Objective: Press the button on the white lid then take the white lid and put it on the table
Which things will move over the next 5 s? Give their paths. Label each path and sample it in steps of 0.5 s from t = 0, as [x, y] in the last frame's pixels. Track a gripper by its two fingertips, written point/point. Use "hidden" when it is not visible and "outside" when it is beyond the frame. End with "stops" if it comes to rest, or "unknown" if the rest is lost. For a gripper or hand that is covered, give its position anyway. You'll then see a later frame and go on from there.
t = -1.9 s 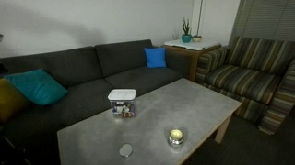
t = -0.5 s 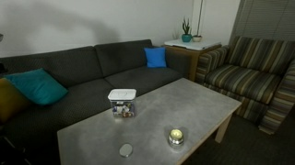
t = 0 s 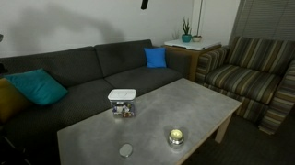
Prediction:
gripper: [145, 8]/outside [144, 8]/outside [142, 11]/[117, 3] [136, 20]/[115, 14] [137, 20]/[115, 14] [134, 22]/[114, 16] [133, 29]/[115, 25] [135, 44]/[120, 42] [131, 53]/[116, 50] [129, 53]/[113, 52] [123, 61]/[107, 61]

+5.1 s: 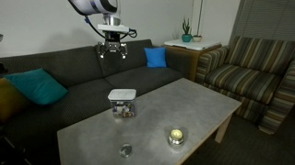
gripper: [123, 63]/[106, 63] [120, 74]/[104, 74] [120, 73]/[104, 73] [125, 76]/[110, 78] [125, 85]/[116, 87] [121, 85]/[121, 85] [121, 90]/[121, 90] [120, 95]/[120, 95] [121, 94]/[121, 94] [119, 91]/[119, 91] [127, 87]/[126, 87]

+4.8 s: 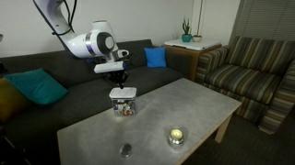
gripper: [123, 88]/[123, 88] [128, 87]/[128, 87] [126, 87]/[126, 87] [125, 86]/[125, 86] [122, 90]/[121, 90] [123, 91]/[122, 91] [123, 93]/[123, 93] [123, 93]/[122, 93] [118, 95]/[118, 95] [119, 95]/[118, 95] [123, 89]/[116, 90]

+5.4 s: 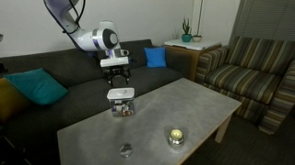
white lid: [121, 94] [121, 94] [121, 94] [121, 94] [121, 94] [121, 94] [121, 94] [121, 94] [120, 92] [118, 90] [112, 95]
gripper: [127, 84]/[114, 86] [130, 87]/[116, 89] [130, 90]/[117, 92] [129, 89]/[115, 91] [127, 91]/[114, 93] [126, 91]/[114, 92] [125, 91]/[118, 91] [125, 91]/[118, 91] [125, 90]/[117, 91] [123, 86]/[115, 87] [119, 89]/[110, 91]

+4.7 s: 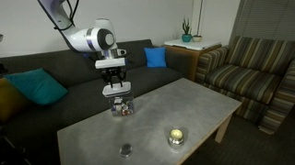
white lid: [117, 89] [108, 101] [103, 116] [103, 128] [106, 134] [110, 134] [113, 133] [116, 130] [119, 127] [121, 125] [121, 124]
gripper: [122, 86]/[114, 87] [114, 97]/[104, 98] [111, 111]/[100, 112] [109, 123]/[99, 124] [112, 129]/[103, 129] [115, 132]/[107, 129] [118, 131]/[112, 127] [120, 128]/[114, 125] [123, 125]/[117, 122] [125, 123]/[119, 119] [125, 122]/[120, 119]

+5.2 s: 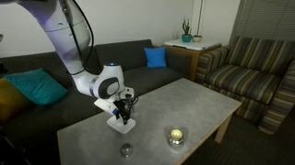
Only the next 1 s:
gripper: [126, 123]/[119, 119] [126, 125]/[116, 119] [121, 120]/[110, 115]

